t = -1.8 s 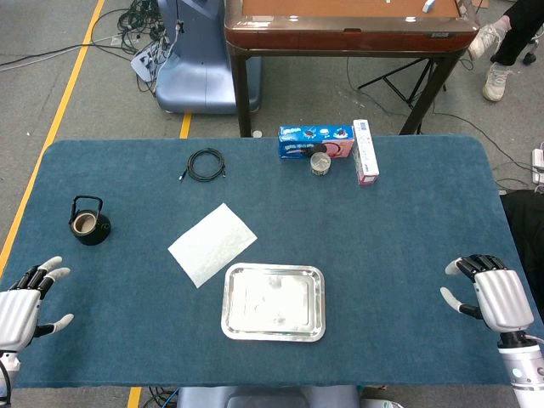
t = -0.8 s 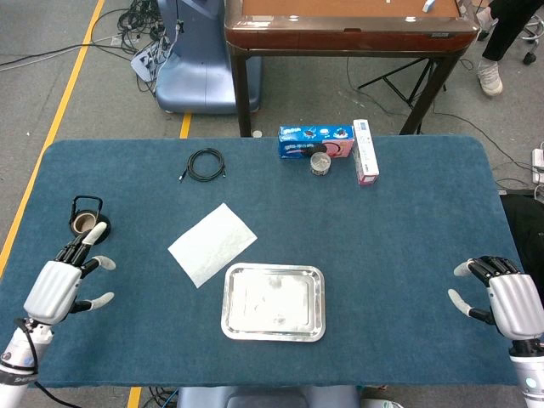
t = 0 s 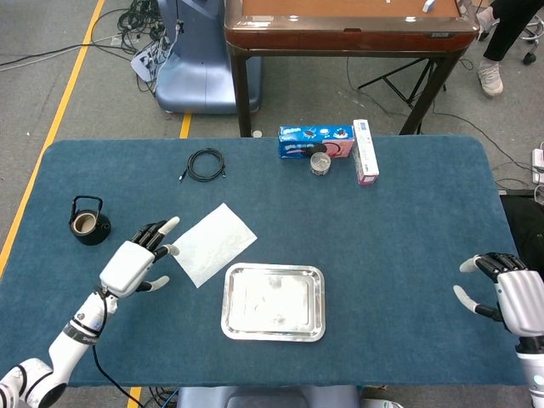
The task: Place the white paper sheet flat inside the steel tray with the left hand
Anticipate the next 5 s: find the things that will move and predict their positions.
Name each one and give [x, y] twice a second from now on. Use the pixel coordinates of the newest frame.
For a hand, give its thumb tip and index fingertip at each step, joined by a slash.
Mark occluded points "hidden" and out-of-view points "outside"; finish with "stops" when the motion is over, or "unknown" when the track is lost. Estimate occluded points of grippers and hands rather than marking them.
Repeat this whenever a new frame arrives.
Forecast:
left robot hand: [168, 278]/[178, 253] [175, 278]/[186, 253] [175, 280]/[186, 257] [175, 282]/[186, 259] [179, 281]/[189, 259] [184, 280]/[193, 259] [185, 279]/[195, 259] [190, 279]/[198, 260] [193, 279]/[200, 262] [195, 277]/[201, 264] [197, 275]/[201, 266]

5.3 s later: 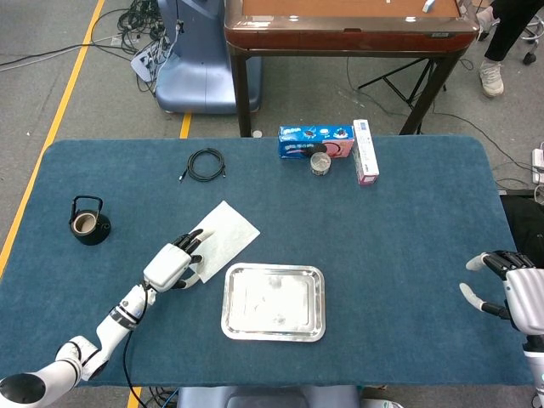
white paper sheet: [216, 241] [219, 246] [232, 265] [243, 290] [249, 303] [248, 305] [252, 303] [252, 299] [251, 294] [254, 288] [259, 286]
left robot hand: [198, 275]/[202, 266] [200, 275]/[202, 268] [207, 289]/[209, 282] [214, 311]/[216, 305] [218, 325]/[220, 318] [217, 329]/[219, 322] [219, 322]/[222, 316] [216, 316]/[219, 309] [214, 314]/[217, 307] [217, 316]/[223, 303] [214, 319]/[228, 295]

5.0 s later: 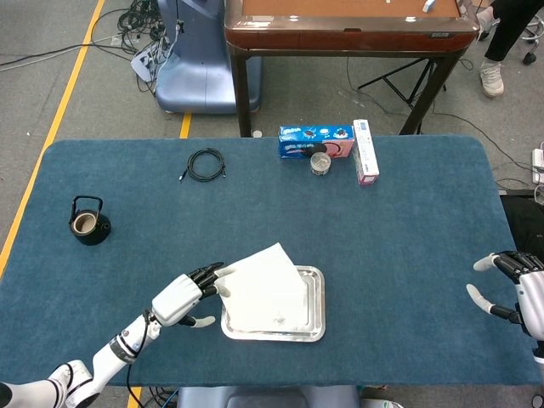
white paper sheet: [259, 286] [259, 286] [259, 286] [259, 286] [259, 286] [259, 287] [259, 295] [261, 299] [262, 296] stops
left robot hand: [214, 319]/[228, 295] [212, 311]/[230, 286] [219, 299]/[239, 284] [231, 301]/[252, 286] [236, 300]/[256, 285] [235, 303]/[254, 288] [236, 311]/[255, 297] [238, 315]/[257, 300] [241, 313]/[261, 299] [240, 308]/[260, 294] [236, 304]/[255, 289]
right robot hand: [468, 286]/[474, 268] [466, 286]/[473, 269] [471, 285]/[478, 268] [481, 284]/[489, 266] [494, 281]/[503, 264] [499, 280]/[510, 263] [501, 280]/[513, 262] [504, 280]/[516, 262] [506, 280]/[518, 262] stops

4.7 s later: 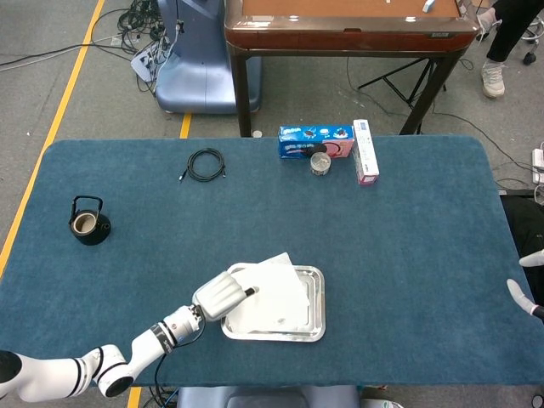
white paper sheet: [263, 295] [263, 295] [266, 301] [269, 301] [269, 297] [271, 296] stops
left robot hand: [237, 304]/[258, 290] [235, 304]/[254, 288] [239, 310]/[258, 295] [243, 311]/[262, 295] [244, 306]/[263, 291] [246, 307]/[266, 292] [248, 308]/[267, 293] [243, 307]/[263, 291] [239, 315]/[259, 299] [234, 320]/[254, 305] [230, 325]/[251, 311]
right robot hand: [508, 280]/[520, 263] [509, 280]/[521, 263] [509, 280]/[521, 263] [512, 280]/[524, 262] [519, 279]/[532, 262] [524, 279]/[538, 262] stops

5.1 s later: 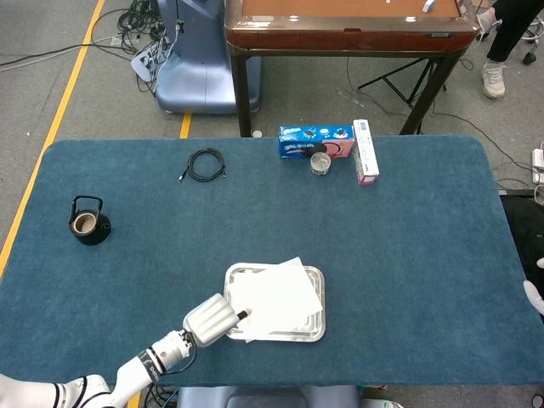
left robot hand: [230, 326]/[250, 312] [231, 330]/[251, 316] [230, 329]/[249, 315] [225, 325]/[244, 310] [221, 320]/[241, 304] [226, 330]/[246, 317] [226, 330]/[246, 317] [224, 327]/[243, 314] [225, 328]/[245, 315] [226, 328]/[245, 314] [224, 325]/[243, 310]

